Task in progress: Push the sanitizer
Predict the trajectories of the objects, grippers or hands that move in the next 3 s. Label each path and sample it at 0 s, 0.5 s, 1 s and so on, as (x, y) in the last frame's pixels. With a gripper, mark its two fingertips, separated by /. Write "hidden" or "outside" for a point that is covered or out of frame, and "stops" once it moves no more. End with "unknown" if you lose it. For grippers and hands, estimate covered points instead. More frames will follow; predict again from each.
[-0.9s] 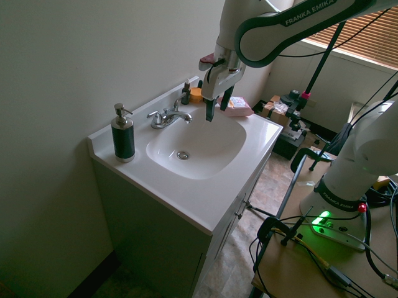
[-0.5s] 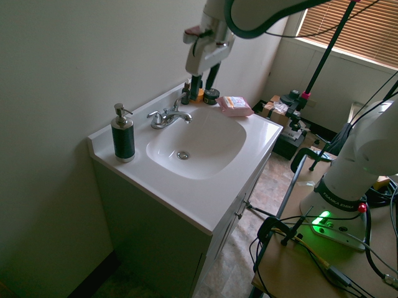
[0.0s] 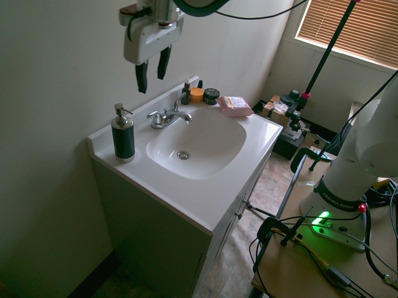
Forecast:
robot gripper: (142, 92)/(160, 79) (109, 95)/(123, 84) (112, 98)/(120, 91) (120, 104)/(123, 102) (121, 109)/(123, 107) (122, 108)/(124, 107) (159, 77)/(162, 76)

